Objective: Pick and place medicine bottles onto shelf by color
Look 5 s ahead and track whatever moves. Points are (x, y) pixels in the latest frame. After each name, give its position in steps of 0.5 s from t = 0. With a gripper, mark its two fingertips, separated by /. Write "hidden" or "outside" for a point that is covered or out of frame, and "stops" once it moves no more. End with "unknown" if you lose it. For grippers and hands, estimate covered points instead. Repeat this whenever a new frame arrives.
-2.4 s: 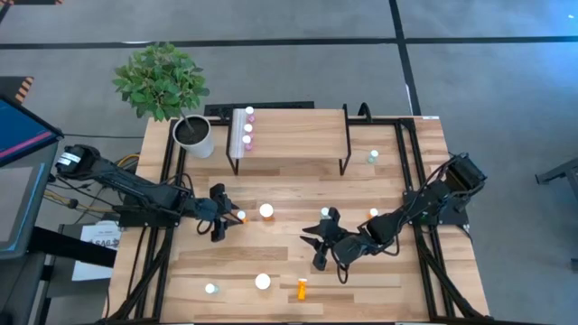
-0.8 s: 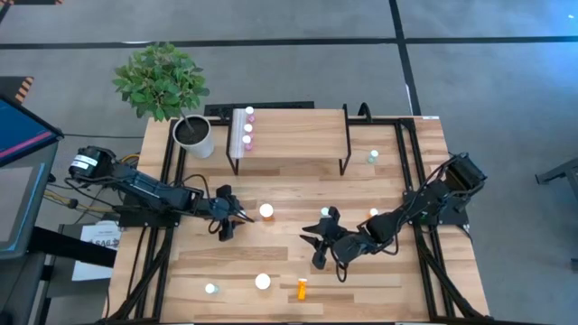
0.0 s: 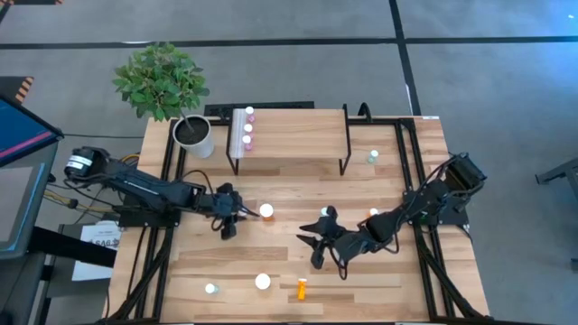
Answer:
small orange bottle with white cap: (243, 213) (247, 225) (248, 227) (248, 229) (247, 229) (247, 229) (247, 229) (248, 228) (251, 202) (260, 159) (269, 124)
robot's left gripper: (244, 213)/(245, 217) (250, 225)/(250, 230) (252, 228)/(251, 233) (252, 232)/(251, 237) (253, 231)/(252, 236) (253, 230)/(252, 236) (252, 230)/(251, 236) (251, 227)/(249, 237) (242, 212)/(241, 224) (232, 210)/(231, 222) (233, 211)/(231, 222)
robot's right gripper: (296, 234)/(299, 226) (280, 229)/(285, 212) (255, 238)/(259, 218) (242, 235)/(247, 218) (242, 235)/(246, 220) (243, 232)/(246, 223) (243, 232)/(245, 225) (244, 232)/(246, 224) (249, 209)/(251, 201) (254, 159)/(258, 152) (268, 118)/(272, 113)

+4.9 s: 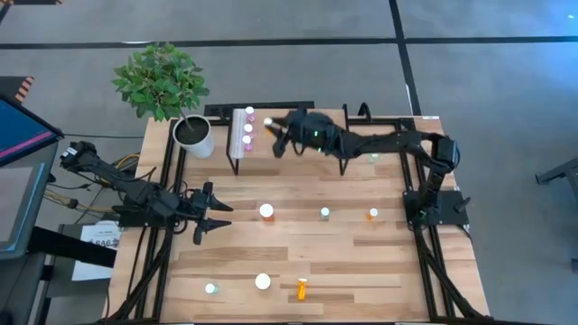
robot's left gripper: (233, 211)/(231, 223) (233, 211)/(231, 222) (233, 211)/(231, 222) (233, 210)/(231, 222) (233, 211)/(231, 222) (233, 214)/(230, 226) (230, 222)/(226, 234) (234, 226)/(230, 239) stops
robot's right gripper: (265, 125)/(269, 119) (268, 114)/(272, 109) (269, 113)/(274, 108) (267, 119)/(273, 112) (270, 122)/(277, 113) (309, 168)/(315, 156) (315, 230)/(318, 215) (346, 221)/(354, 209) (361, 222)/(370, 211) (370, 212)/(379, 204) (371, 208)/(381, 200)

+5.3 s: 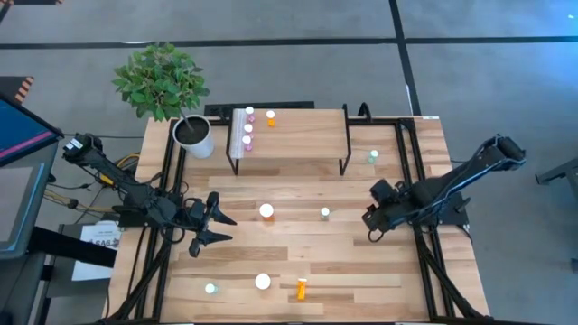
robot's right gripper: (367, 207)/(376, 199) (370, 209)/(379, 202) (370, 210)/(378, 203) (369, 213)/(378, 205) (370, 217)/(378, 209) (378, 222)/(382, 210) (386, 222)/(388, 210) (382, 223)/(384, 215) (373, 223)/(374, 218) (334, 216)/(336, 210) (296, 185)/(297, 178)

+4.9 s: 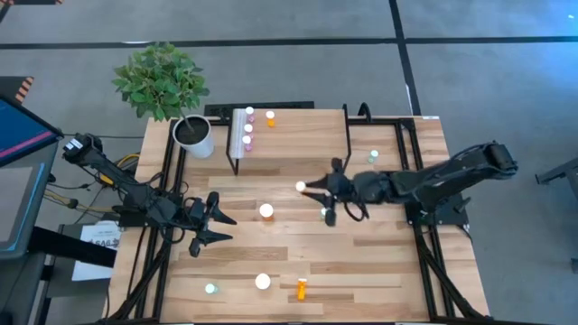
small orange bottle with white cap: (301, 189) (279, 154) (264, 128) (268, 128) (272, 128) (272, 130) (272, 131) (271, 130) (271, 131) (268, 136) (267, 133)
robot's right gripper: (302, 193)/(303, 186) (278, 158)/(280, 151) (263, 131)/(266, 126) (267, 132)/(270, 127) (272, 131)/(275, 126) (271, 133)/(274, 128) (271, 133)/(274, 128) (268, 133)/(272, 129) (270, 133)/(274, 128) (268, 138)/(271, 133) (263, 135)/(267, 131)

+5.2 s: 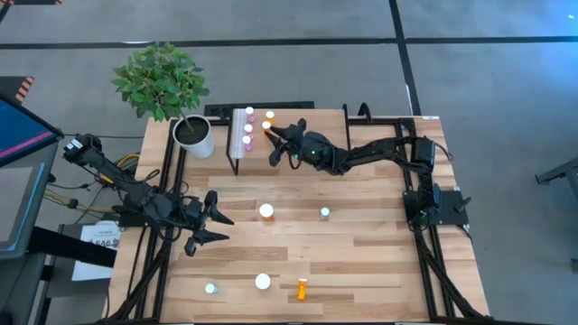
robot's right gripper: (265, 132)/(269, 128) (267, 134)/(271, 130) (268, 135)/(272, 131) (266, 140)/(274, 132) (267, 141)/(275, 132) (275, 146)/(283, 136) (287, 191)/(291, 178) (304, 265)/(305, 252) (302, 297)/(309, 285) (301, 303)/(311, 296) (301, 300)/(311, 293)

